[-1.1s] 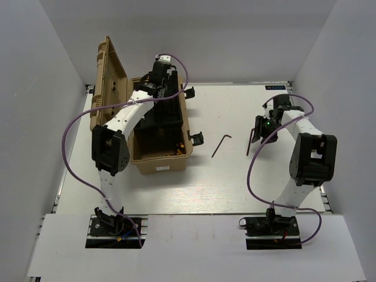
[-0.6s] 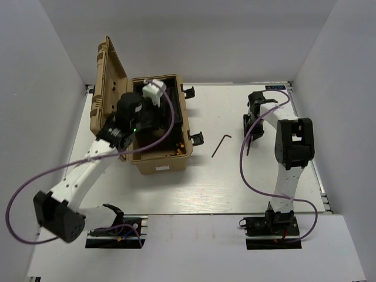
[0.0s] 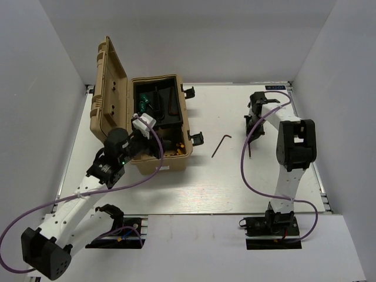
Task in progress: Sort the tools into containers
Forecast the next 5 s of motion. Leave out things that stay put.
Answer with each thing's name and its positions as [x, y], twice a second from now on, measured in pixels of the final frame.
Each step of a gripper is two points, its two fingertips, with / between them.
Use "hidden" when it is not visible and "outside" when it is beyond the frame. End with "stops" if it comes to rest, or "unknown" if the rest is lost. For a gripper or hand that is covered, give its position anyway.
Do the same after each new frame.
large hex key: [249, 143] [218, 86] [176, 85] [168, 96] [170, 106] stops
small hex key: [221, 145] [221, 145] [221, 145] [221, 145] [221, 145] [221, 145] [221, 145] [221, 145] [220, 144] [216, 134] [199, 95]
robot's left gripper: [155, 131]/[170, 142] [157, 129]/[171, 143] [134, 124]/[154, 134] [139, 125]/[158, 136] stops
robot's right gripper: [249, 141]/[249, 141] [217, 86]/[217, 86] [174, 83]/[174, 83] [160, 99]/[164, 96] [195, 80]/[197, 79] [222, 129]/[222, 129] [219, 143]/[223, 143] [217, 145]/[220, 146] [218, 145]/[220, 146] [220, 144]/[220, 144] [201, 92]/[201, 92]

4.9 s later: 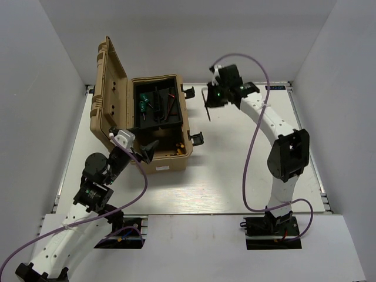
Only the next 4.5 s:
small hex key: [206, 103] [180, 79] [164, 100] [167, 105] [169, 106] [168, 107] [167, 107] [167, 107] hidden hidden
tan toolbox with hinged lid: [143, 115] [143, 115] [143, 115] [143, 115] [143, 115] [142, 115] [144, 115] [153, 117] [157, 122] [157, 122]
robot's left gripper: [139, 128]/[158, 139] [139, 126]/[158, 138] [143, 127]/[161, 141] [151, 105]/[151, 105] [74, 79]/[74, 79] [70, 98]/[70, 98] [73, 100]/[73, 100] [131, 99]/[131, 99] [120, 110]/[137, 115] [127, 127]/[145, 136]
robot's right gripper: [207, 106]/[207, 106] [180, 84]/[180, 84] [161, 102]/[164, 101] [171, 89]/[171, 89] [219, 120]/[219, 120] [236, 155]/[236, 155] [239, 154]/[239, 154] [239, 154]/[239, 154] [239, 156]/[245, 155] [244, 154]/[258, 152]

